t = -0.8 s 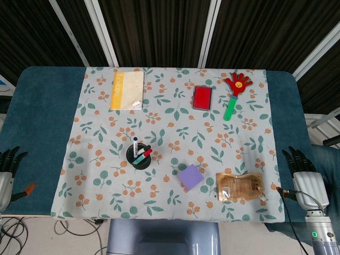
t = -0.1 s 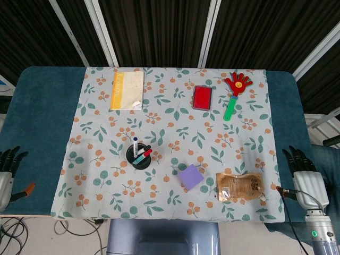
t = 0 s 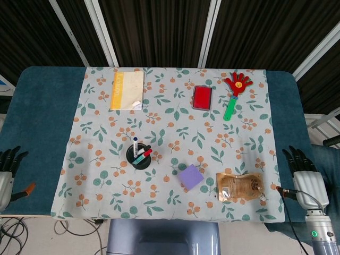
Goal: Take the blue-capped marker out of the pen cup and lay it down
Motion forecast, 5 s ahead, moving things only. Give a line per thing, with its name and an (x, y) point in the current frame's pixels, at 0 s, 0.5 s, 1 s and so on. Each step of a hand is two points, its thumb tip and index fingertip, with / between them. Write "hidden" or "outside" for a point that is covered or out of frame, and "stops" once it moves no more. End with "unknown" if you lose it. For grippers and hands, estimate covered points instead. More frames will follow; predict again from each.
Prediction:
left robot hand: (35, 184)/(28, 152) (39, 178)/(33, 147) (71, 162)/(75, 136) (104, 150)/(110, 130) (121, 145)/(125, 131) (128, 146)/(131, 135) (134, 146)/(136, 137) stops

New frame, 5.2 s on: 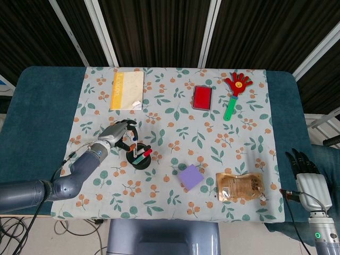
blue-capped white marker: (135, 150) (135, 149) (137, 149) (131, 140) (110, 142) (105, 153) (109, 153) (116, 150) (119, 148) stops
left robot hand: (136, 145)/(137, 140) (135, 144)/(137, 139) (137, 145)/(138, 140) (129, 135)/(131, 130) (106, 138)/(108, 132) (103, 150)/(105, 145) (107, 149)/(109, 144) (107, 145)/(110, 123) (87, 143)/(89, 109) (54, 165)/(50, 132) (39, 182)/(32, 150)

